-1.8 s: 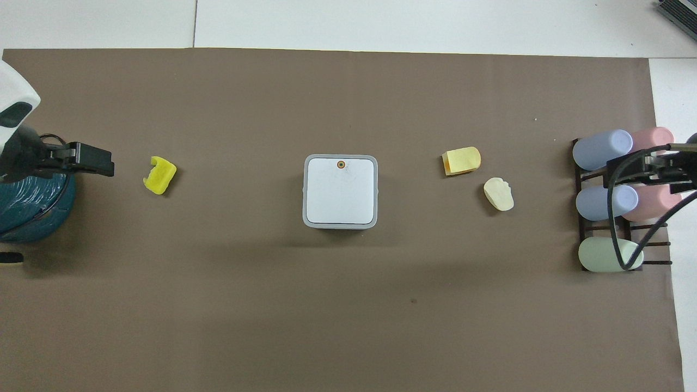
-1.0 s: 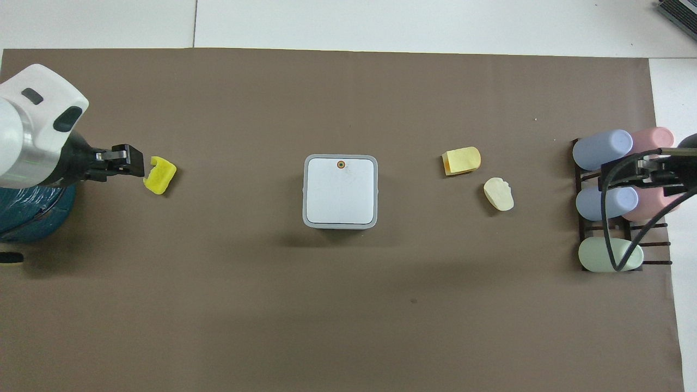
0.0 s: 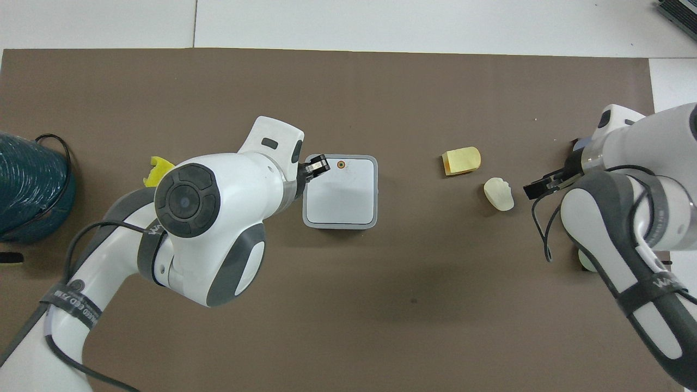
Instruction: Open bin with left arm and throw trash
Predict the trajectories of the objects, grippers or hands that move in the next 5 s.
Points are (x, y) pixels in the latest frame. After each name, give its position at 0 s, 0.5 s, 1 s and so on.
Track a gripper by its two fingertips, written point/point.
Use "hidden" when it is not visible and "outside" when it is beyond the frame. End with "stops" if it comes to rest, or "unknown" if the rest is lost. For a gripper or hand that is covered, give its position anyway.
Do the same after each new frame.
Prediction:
white bin lid: (341, 191) (341, 191) (341, 191) (341, 191) (341, 199) (341, 215) stops
bright yellow scrap: (160, 175) (160, 175) (160, 175) (160, 175) (160, 175) hidden hidden (160, 175) (160, 175) (161, 175) (181, 158)
cream food scrap: (499, 194) (499, 194) (499, 193) (506, 190) (512, 187) (459, 188) (367, 183) (341, 189) (333, 192) (327, 192) (327, 192)
robot's left gripper: (313, 170)/(312, 171) (334, 167)/(333, 167) (332, 157)/(332, 157) (332, 159)/(331, 159) (323, 152)/(323, 153) (274, 138)/(274, 138) (219, 140)/(203, 146) (164, 151)/(128, 158) (168, 177)/(133, 183) (165, 180)/(147, 183) (171, 167)/(170, 167)
robot's right gripper: (561, 172)/(525, 190) (519, 182)/(489, 201) (504, 191)/(487, 201) (504, 189)/(499, 192) (519, 191)/(514, 192) (457, 188)/(452, 187) (367, 176)/(363, 175) (354, 194)/(338, 187) (369, 192)/(333, 176) (382, 183)/(343, 173) (465, 133)/(426, 142)

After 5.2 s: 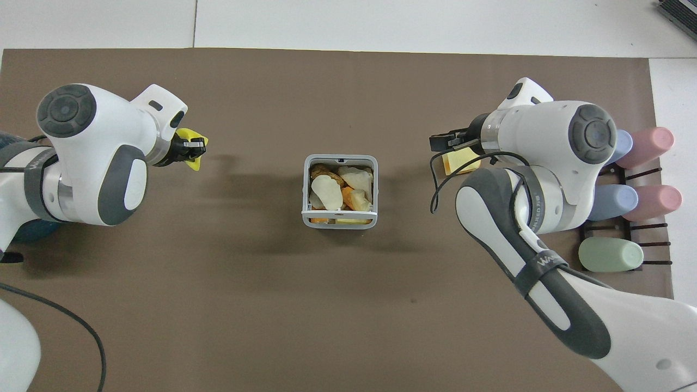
bright yellow scrap: (192, 148) (239, 137) (301, 170) (321, 177) (320, 175) (320, 175) (321, 176) stops
yellow-orange food wedge: (462, 161) (462, 161) (462, 161) (467, 161) (441, 155) (363, 159) (326, 182) (336, 188) (332, 193) (325, 196) (326, 196)
robot's left gripper: (187, 157)/(186, 157) (239, 145)/(237, 146) (311, 164)/(303, 168) (327, 155)/(286, 175) (276, 136)/(235, 156) (141, 131)/(96, 141) (75, 137)/(17, 143) (63, 140)/(4, 147) (66, 141)/(7, 147) (88, 146)/(30, 149) (86, 145)/(28, 148)
robot's right gripper: (473, 130)/(435, 140) (473, 141)/(439, 152) (473, 147)/(451, 156) (465, 150)/(462, 152) (455, 141)/(452, 141) (358, 147)/(356, 146) (333, 171)/(331, 170) (355, 180)/(349, 178) (385, 169)/(346, 159) (495, 126)/(447, 119) (594, 158)/(538, 152)

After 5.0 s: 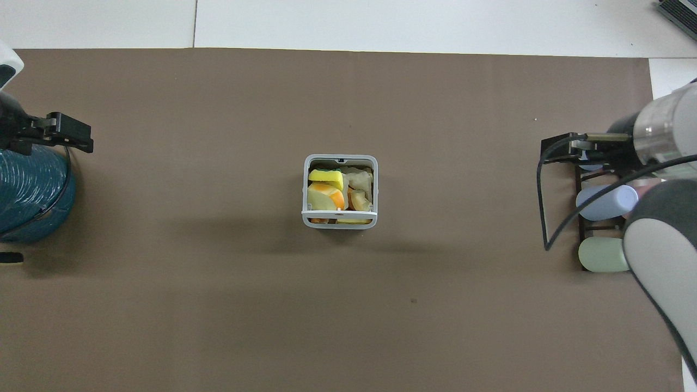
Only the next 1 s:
robot's right gripper: (603, 163)/(546, 157) (663, 191)/(600, 181) (662, 193)/(599, 186)

